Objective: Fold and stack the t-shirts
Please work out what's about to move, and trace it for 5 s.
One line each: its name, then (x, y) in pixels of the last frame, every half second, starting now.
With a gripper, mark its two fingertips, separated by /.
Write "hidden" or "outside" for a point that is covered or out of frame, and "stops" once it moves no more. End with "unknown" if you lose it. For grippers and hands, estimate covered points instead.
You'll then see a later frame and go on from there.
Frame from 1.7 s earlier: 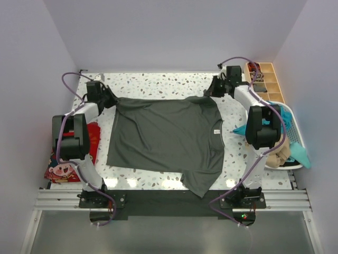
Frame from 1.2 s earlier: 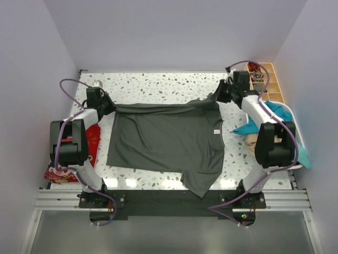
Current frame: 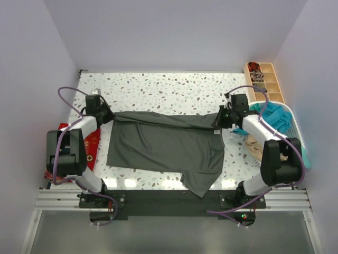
dark grey t-shirt: (168, 146) (168, 148) (168, 150) (168, 150) (168, 150) (168, 151) stops
robot's left gripper: (115, 116)/(115, 116) (114, 127)/(114, 127) (109, 129)/(115, 125) (102, 118)/(114, 111) (122, 121)/(133, 116) (123, 130)/(134, 126) (119, 138)/(131, 133) (124, 123)/(135, 119) (131, 133)/(142, 129) (134, 135)/(144, 132) (138, 139)/(149, 136)
robot's right gripper: (212, 125)/(212, 125) (211, 141)/(211, 141) (217, 139)/(219, 139) (215, 130)/(223, 132) (205, 128)/(212, 130) (205, 138)/(210, 139) (209, 146)/(215, 147) (193, 127)/(198, 128) (165, 133)/(170, 132) (159, 130)/(163, 130) (156, 127)/(161, 126)

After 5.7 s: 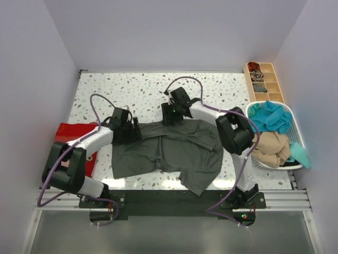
robot's left gripper: (129, 140)/(141, 136) (127, 123)/(141, 120) (127, 132)/(140, 128) (122, 120)/(133, 115) (120, 117)/(132, 112) (119, 120)/(132, 115) (119, 120)/(132, 115) (119, 120)/(132, 116) (120, 121)/(133, 116) stops
robot's right gripper: (163, 123)/(171, 121) (177, 121)/(185, 119) (196, 134)/(204, 133) (196, 130)/(205, 130) (193, 129)/(202, 128) (191, 139)/(198, 139) (192, 138)/(200, 138) (195, 136)/(196, 136) (191, 138)/(191, 138) (191, 146)/(200, 144) (194, 133)/(202, 132)

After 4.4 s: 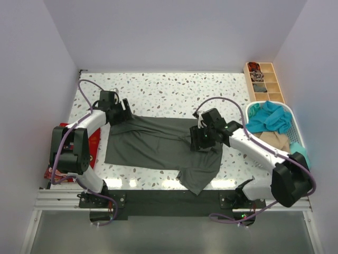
robot's right gripper: (191, 149)/(199, 147) (194, 133)/(202, 132) (189, 130)/(196, 130) (189, 134)/(196, 134) (189, 134)/(195, 134) (190, 135)/(191, 135) (189, 142)/(190, 142) (189, 144)/(197, 144) (188, 142)/(189, 142) (183, 154)/(186, 153) (192, 137)/(202, 137)

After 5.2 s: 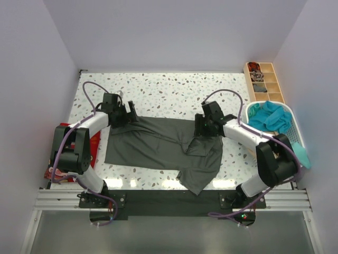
dark grey t-shirt: (167, 148) (167, 148) (167, 148) (167, 148) (167, 149) (167, 150) (167, 150) (167, 150) (167, 150) (167, 150) (169, 140)
robot's left gripper: (124, 125)/(139, 120) (124, 125)/(139, 120) (124, 125)/(139, 121) (124, 126)/(139, 121) (125, 126)/(140, 122) (127, 126)/(142, 122) (127, 126)/(142, 122) (127, 126)/(141, 122) (126, 127)/(140, 122) (121, 128)/(137, 124) (117, 128)/(133, 124)
robot's right gripper: (194, 134)/(204, 134) (192, 137)/(200, 137) (191, 138)/(196, 138) (193, 139)/(193, 139) (190, 148)/(190, 148) (184, 162)/(192, 162) (194, 142)/(203, 142) (194, 159)/(200, 158) (192, 158)/(201, 157) (201, 139)/(211, 139) (206, 125)/(214, 126)

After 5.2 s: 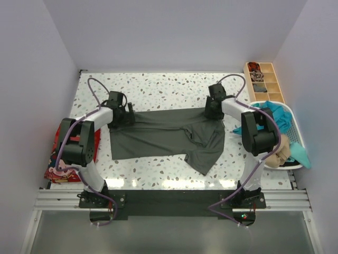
dark grey t-shirt: (170, 135) (170, 132) (170, 132) (170, 132) (170, 132) (170, 132) (170, 132) (169, 129) stops
robot's left gripper: (117, 126)/(133, 123) (119, 122)/(135, 118) (123, 122)/(138, 117) (124, 124)/(139, 119) (124, 124)/(139, 120) (124, 124)/(139, 120) (124, 124)/(139, 120) (125, 124)/(140, 121) (123, 126)/(138, 122) (128, 145)/(144, 142) (121, 161)/(137, 154)
robot's right gripper: (208, 116)/(216, 118) (206, 108)/(216, 109) (195, 104)/(205, 105) (183, 105)/(192, 106) (192, 94)/(201, 96) (188, 93)/(198, 95) (175, 110)/(184, 110) (176, 101)/(185, 101) (188, 97)/(200, 97) (201, 136)/(213, 137) (204, 151)/(217, 154)

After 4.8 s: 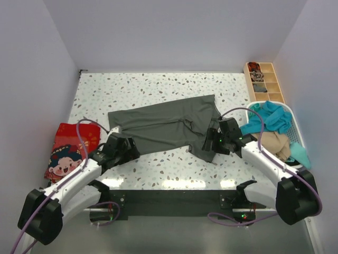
dark grey t-shirt: (169, 128) (169, 128) (169, 128) (169, 127) (168, 126) (167, 124) (166, 121) stops
robot's left gripper: (123, 160)/(139, 154) (116, 160)/(132, 152) (121, 157)/(123, 156) (121, 157)/(121, 157) (121, 151)/(121, 151) (119, 147)/(119, 147) (115, 136)/(115, 136) (115, 135)/(118, 134) (103, 133)/(120, 126) (129, 127)/(144, 122) (132, 129)/(147, 125)
robot's right gripper: (202, 149)/(214, 151) (206, 156)/(219, 160) (206, 155)/(209, 157) (208, 151)/(208, 151) (211, 136)/(211, 136) (210, 125)/(210, 125) (206, 116)/(206, 116) (201, 108)/(201, 108) (202, 97)/(211, 98) (196, 109)/(201, 110) (189, 118)/(193, 119)

